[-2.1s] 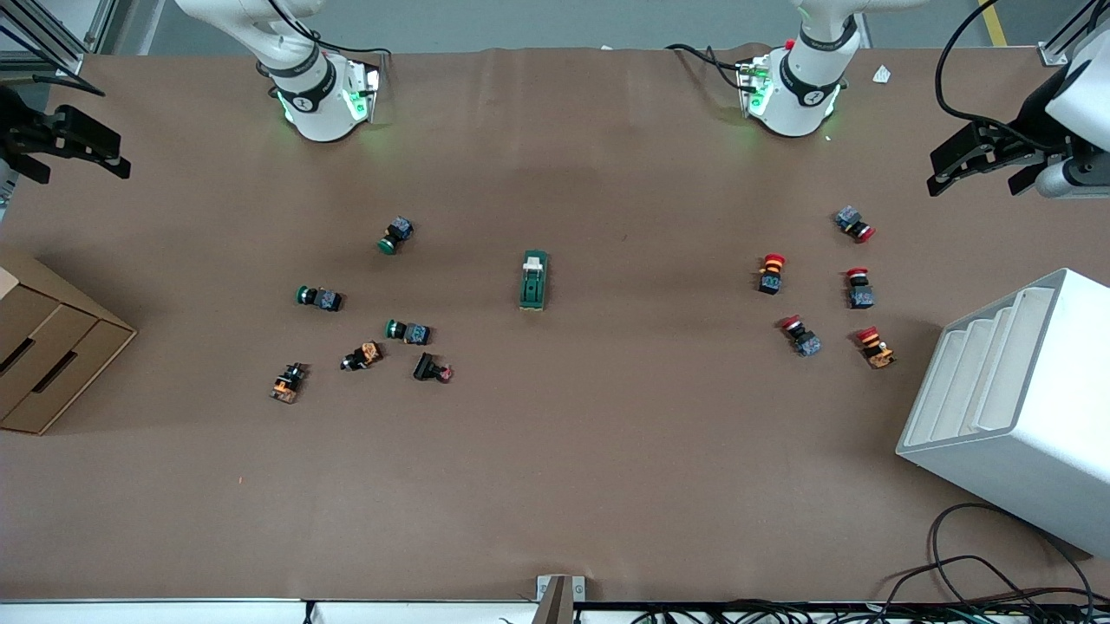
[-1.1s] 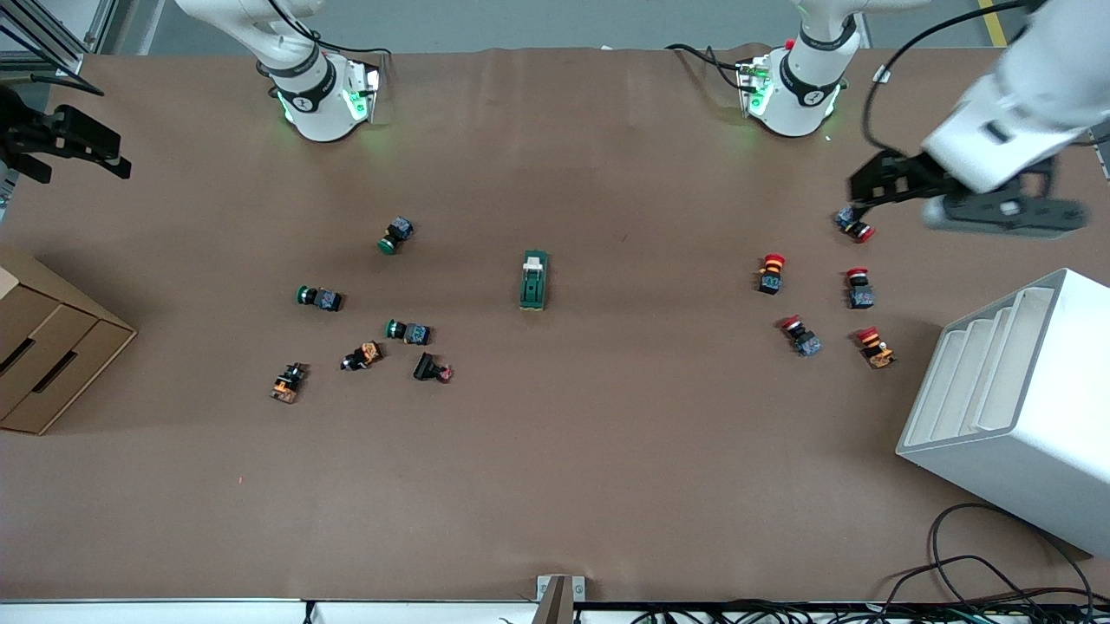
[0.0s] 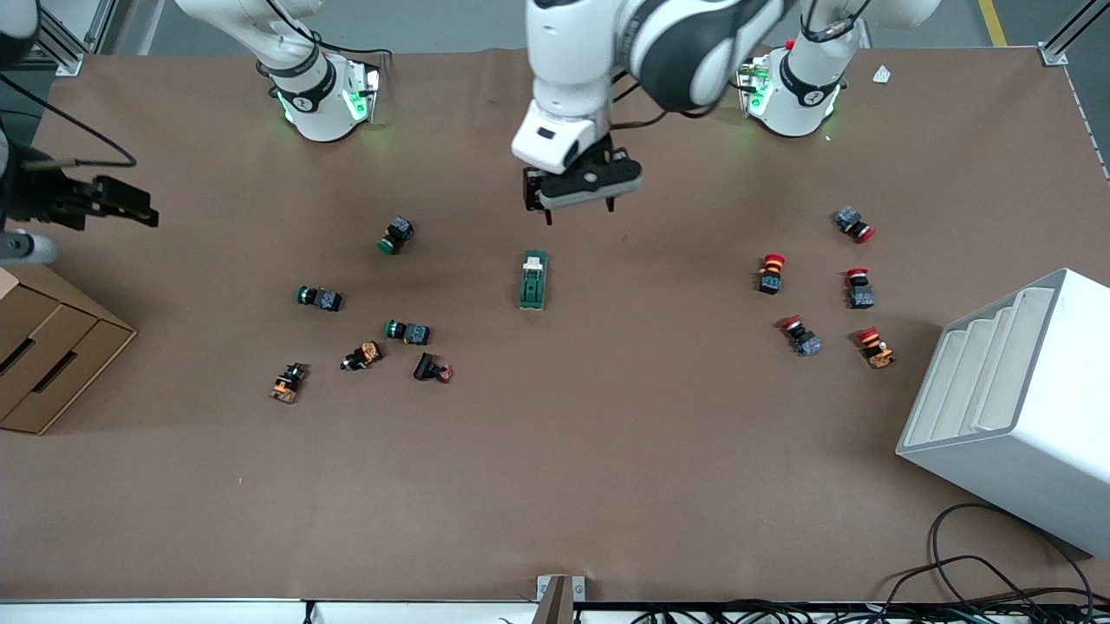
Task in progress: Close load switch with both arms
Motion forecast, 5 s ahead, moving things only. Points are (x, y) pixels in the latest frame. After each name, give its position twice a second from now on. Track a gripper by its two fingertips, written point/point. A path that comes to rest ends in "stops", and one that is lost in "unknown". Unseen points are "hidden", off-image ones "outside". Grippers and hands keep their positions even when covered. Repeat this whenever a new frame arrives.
robot's left gripper: (551, 222)/(607, 209) (530, 231)/(579, 211) (530, 235)/(575, 217) (529, 233)/(571, 218) (521, 239)/(564, 230) (515, 242)/(556, 239) (518, 252)/(559, 248) stops
robot's right gripper: (85, 222)/(154, 219) (109, 265)/(171, 264) (106, 265)/(168, 268) (183, 290)/(237, 303) (270, 305)/(316, 326) (344, 307)/(384, 331) (438, 287)/(472, 312) (496, 256)/(529, 279) (517, 252)/(548, 275) (527, 259)/(556, 283) (530, 260)/(558, 285)

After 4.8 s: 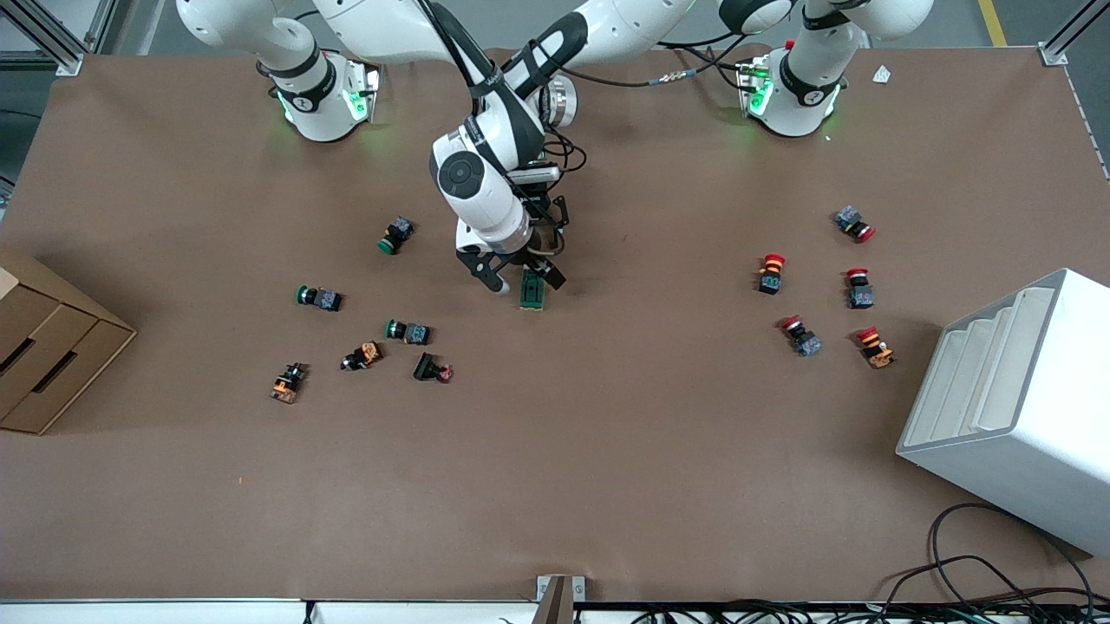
white load switch lever: (532, 265) (532, 267) (532, 274) (531, 284) (531, 295) stops
robot's right gripper: (529, 260)/(557, 285) (530, 260)/(558, 287) (533, 271)/(559, 300) (532, 281)/(558, 310) (533, 291)/(559, 321) (528, 302)/(554, 331) (504, 318)/(532, 348) (382, 329)/(421, 352) (232, 321)/(283, 333) (136, 317)/(194, 319) (96, 311)/(159, 313)

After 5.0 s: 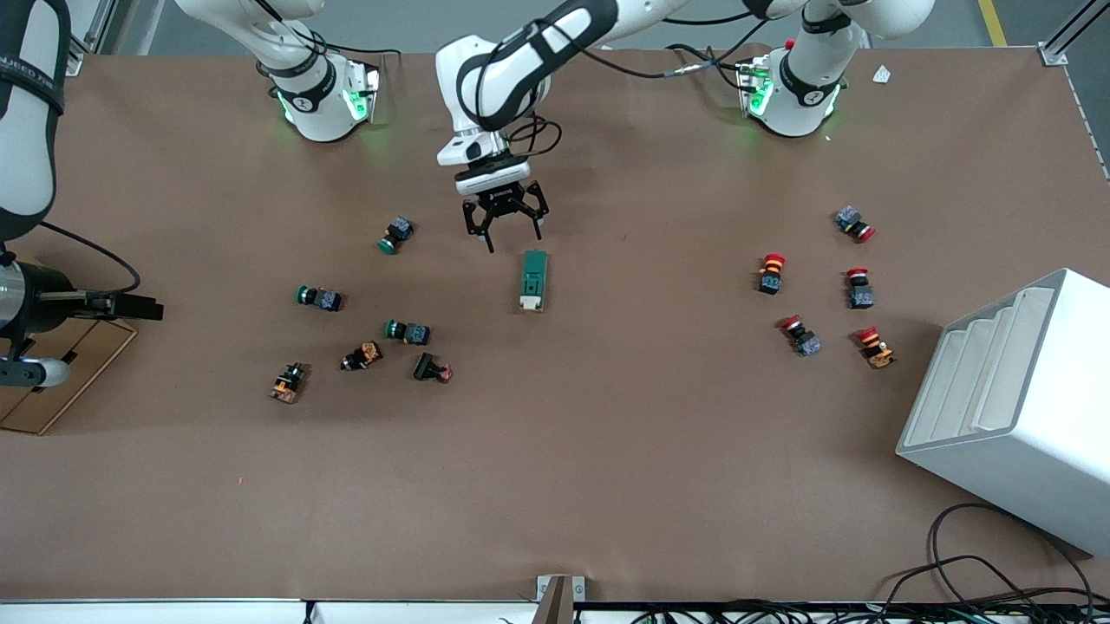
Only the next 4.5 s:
robot's left gripper: (495, 252)/(538, 240) (496, 256)/(546, 242) (527, 284)/(585, 271) (593, 303)/(655, 283) (699, 323)/(763, 298) (779, 302)/(851, 287) (884, 254)/(960, 253) (911, 215)/(989, 218) (921, 196)/(998, 199) (917, 190)/(993, 194)
robot's right gripper: (94, 310)/(158, 312) (87, 308)/(151, 311) (71, 308)/(136, 312) (59, 282)/(127, 285) (63, 251)/(131, 252) (50, 213)/(121, 213) (49, 178)/(122, 177) (45, 174)/(118, 174) stops

